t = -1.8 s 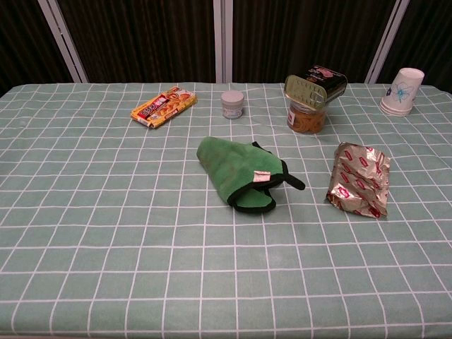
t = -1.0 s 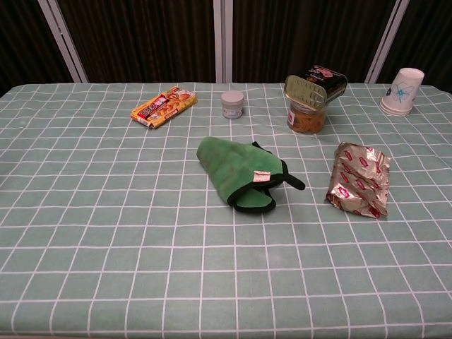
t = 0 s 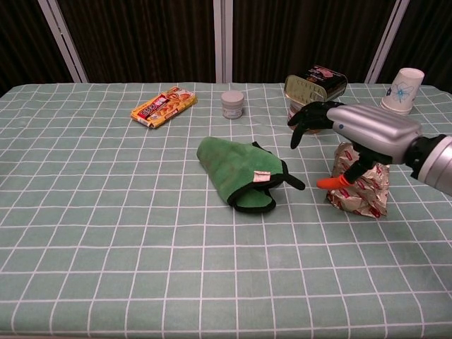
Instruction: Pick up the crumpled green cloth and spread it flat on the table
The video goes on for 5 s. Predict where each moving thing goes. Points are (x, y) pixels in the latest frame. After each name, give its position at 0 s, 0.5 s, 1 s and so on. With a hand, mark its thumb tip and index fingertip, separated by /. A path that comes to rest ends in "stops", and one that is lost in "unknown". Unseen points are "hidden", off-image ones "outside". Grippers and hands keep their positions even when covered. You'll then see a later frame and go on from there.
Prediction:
green cloth with black trim: (243, 173) (240, 175) (237, 176) (234, 177) (234, 153) (200, 105) (186, 95) (168, 95) (158, 94) (158, 89) (160, 88)
left robot hand: outside outside outside outside outside (52, 81)/(59, 40) (102, 87)/(101, 72) (126, 83)/(123, 91) (138, 105)/(129, 101) (144, 131)/(134, 117) (141, 143)/(132, 124)
right robot hand: (318, 184)/(293, 147) (277, 184)/(248, 146) (254, 195)/(226, 169) (237, 196)/(221, 176) (225, 126)/(214, 117) (190, 29)/(179, 21) (169, 3)/(158, 0) (138, 9)/(126, 0) (121, 10)/(109, 0) (116, 3)/(106, 0) (121, 1)/(109, 0)

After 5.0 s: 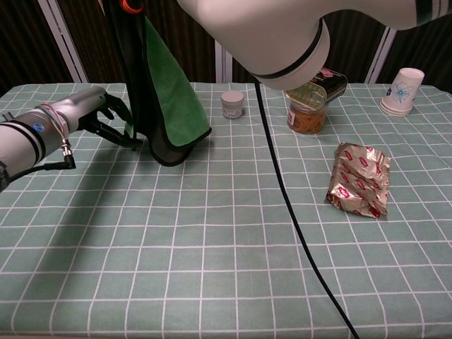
green cloth with black trim: (160, 88) (161, 88) (155, 89) (159, 80) (162, 70) (158, 75) (162, 113) (166, 154) (163, 174) (161, 182) (155, 192)
left robot hand: (141, 143)/(132, 124) (142, 143)/(127, 133) (126, 127)/(120, 123) (97, 93)/(94, 78) (77, 52)/(75, 35) (67, 52)/(69, 35) (67, 106)/(84, 85) (69, 164)/(99, 142) (69, 198)/(101, 174) (61, 218)/(99, 191) (64, 237)/(105, 197)
right robot hand: (121, 1)/(109, 0) (126, 1)/(115, 0) (138, 1)/(128, 0) outside outside (208, 18)/(200, 7) (214, 73)/(207, 61) (219, 137)/(214, 124) (219, 175)/(214, 163) (219, 198)/(214, 186) (219, 204)/(211, 192)

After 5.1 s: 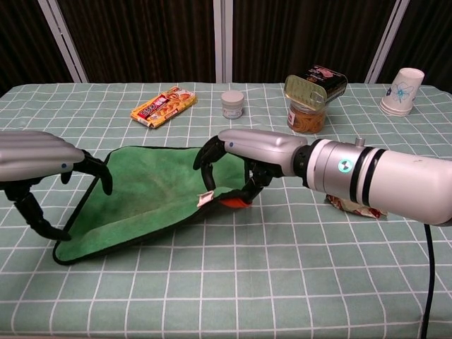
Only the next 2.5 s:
green cloth with black trim: (154, 194) (159, 205) (166, 213) (167, 213) (168, 215) (169, 216)
left robot hand: (69, 237)/(109, 194) (57, 218)/(99, 175) (51, 192)/(90, 149) (26, 172)/(57, 127) (21, 173)/(50, 127) (17, 167)/(44, 121)
right robot hand: (220, 202)/(211, 190) (240, 225)/(225, 214) (253, 244)/(215, 173) (250, 209)/(213, 133) (249, 237)/(207, 166) (263, 236)/(220, 160)

